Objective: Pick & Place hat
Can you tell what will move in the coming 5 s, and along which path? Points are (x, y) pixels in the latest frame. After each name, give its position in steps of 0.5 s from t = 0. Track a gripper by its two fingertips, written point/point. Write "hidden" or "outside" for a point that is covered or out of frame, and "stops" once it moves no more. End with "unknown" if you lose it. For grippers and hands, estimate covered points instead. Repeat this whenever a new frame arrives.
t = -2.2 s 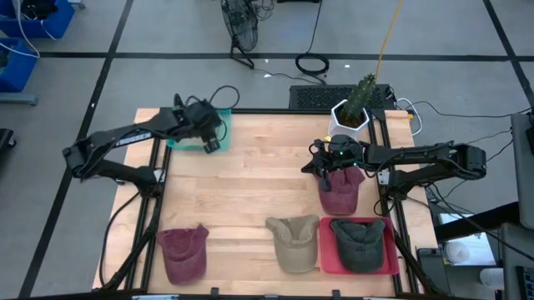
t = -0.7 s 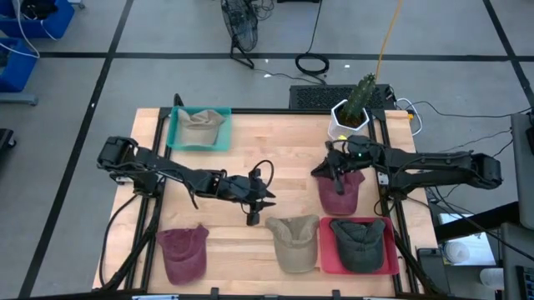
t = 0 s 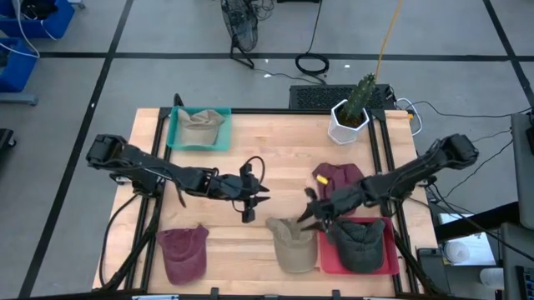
beige cap: (294, 242) (294, 242) (292, 243) (292, 242) (291, 242) (290, 241) (287, 239) (284, 237) (282, 236) stops
robot's left gripper: (270, 191)/(271, 197) (261, 204)/(262, 211) (256, 212)/(257, 219) (255, 209)/(256, 216) stops
robot's right gripper: (299, 229)/(296, 223) (295, 248)/(293, 241) (295, 249)/(293, 239) (290, 240)/(290, 240) (291, 244)/(290, 236) (298, 242)/(297, 232) (291, 237)/(291, 235) (286, 234)/(286, 234) (289, 237)/(288, 231) (290, 233)/(290, 228) (283, 232)/(283, 232)

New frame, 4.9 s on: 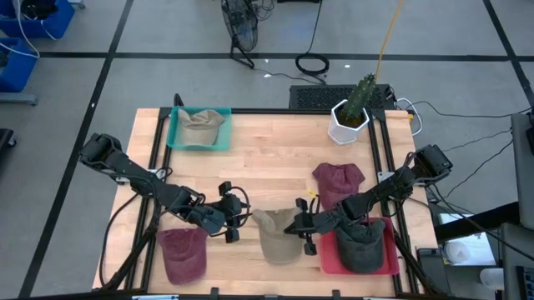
beige cap: (279, 235) (279, 235) (279, 234) (278, 231) (255, 206) (236, 197) (239, 198) (241, 199) (243, 200) (240, 201) (239, 199)
robot's left gripper: (252, 207)/(253, 214) (252, 207)/(253, 214) (251, 207)/(252, 214) (251, 207)/(252, 214) (253, 209)/(253, 217) (251, 209)/(251, 216) (248, 206)/(249, 213) (244, 204)/(245, 210) (246, 196)/(247, 203) (241, 192)/(243, 208) (239, 193)/(241, 205)
robot's right gripper: (283, 232)/(283, 232) (284, 234)/(284, 229) (283, 238)/(283, 229) (281, 233)/(281, 233) (260, 209)/(260, 209) (239, 205)/(239, 205) (240, 201)/(239, 196) (272, 211)/(269, 203) (295, 202)/(292, 195) (304, 197)/(302, 189) (304, 197)/(302, 190)

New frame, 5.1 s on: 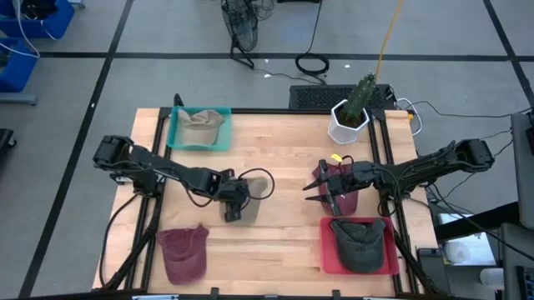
beige cap: (239, 198) (227, 175) (215, 151) (205, 131) (201, 128) stops
robot's left gripper: (239, 193)/(241, 203) (238, 196)/(238, 197) (222, 166)/(222, 166) (204, 134)/(204, 135) (204, 127)/(204, 127) (202, 127)/(202, 128) (200, 122)/(200, 124) (202, 124)/(202, 126) (194, 116)/(196, 124) (196, 118)/(199, 127) (195, 117)/(203, 124)
robot's right gripper: (304, 197)/(302, 190) (304, 197)/(302, 190) (304, 198)/(302, 191) (304, 198)/(302, 191) (304, 199)/(303, 192) (303, 195)/(302, 188) (304, 187)/(303, 180) stops

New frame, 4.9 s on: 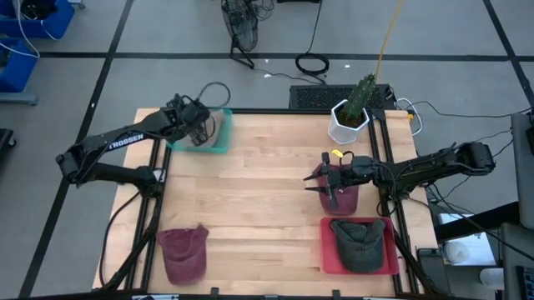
robot's left gripper: (190, 112)/(197, 122) (196, 134)/(201, 136) (203, 136)/(205, 137) (203, 122)/(204, 123) (202, 120)/(203, 120) (194, 118)/(196, 119) (194, 122)/(195, 123) (198, 117)/(199, 118) (218, 141)/(219, 142) (219, 168)/(220, 169) (200, 152)/(202, 153)

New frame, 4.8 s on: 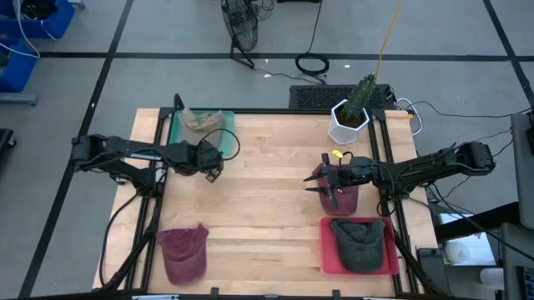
maroon cap: (339, 187) (339, 187) (339, 187) (339, 187) (339, 187) (339, 187) (338, 187) (327, 186) (314, 184) (301, 183) (276, 185)
robot's left gripper: (202, 160)/(204, 161) (198, 146)/(199, 147) (204, 158)/(205, 159) (244, 169)/(245, 171) (262, 196)/(262, 198) (264, 195)/(264, 197) (263, 193)/(264, 195) stops
robot's right gripper: (304, 187)/(303, 181) (303, 187)/(303, 180) (304, 187)/(303, 181) (312, 188)/(311, 179) (324, 189)/(324, 179) (348, 189)/(349, 180) (340, 192)/(342, 183) (340, 191)/(341, 185) (338, 188)/(338, 188) (310, 187)/(310, 187) (279, 187)/(279, 187)

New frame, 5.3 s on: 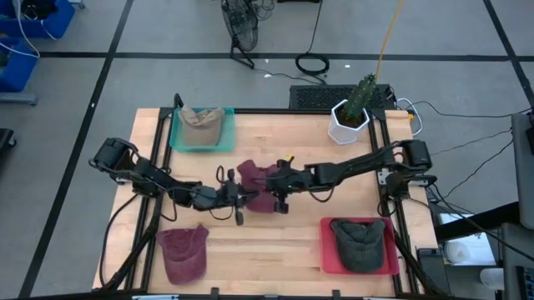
maroon cap: (260, 186) (263, 187) (264, 187) (264, 187) (264, 187) (265, 185) (268, 178) (261, 165) (254, 152) (244, 139) (227, 128)
robot's left gripper: (260, 192)/(261, 194) (259, 194)/(259, 196) (258, 207)/(259, 209) (268, 228)/(267, 231) (269, 212)/(267, 226) (262, 199)/(262, 209) (267, 194)/(269, 202) (267, 189)/(267, 190) (260, 181)/(260, 182) (232, 152)/(232, 152) (214, 145)/(214, 146)
robot's right gripper: (265, 188)/(265, 188) (261, 189)/(262, 185) (282, 189)/(283, 179) (305, 192)/(306, 183) (314, 198)/(313, 189) (314, 201)/(314, 192) stops

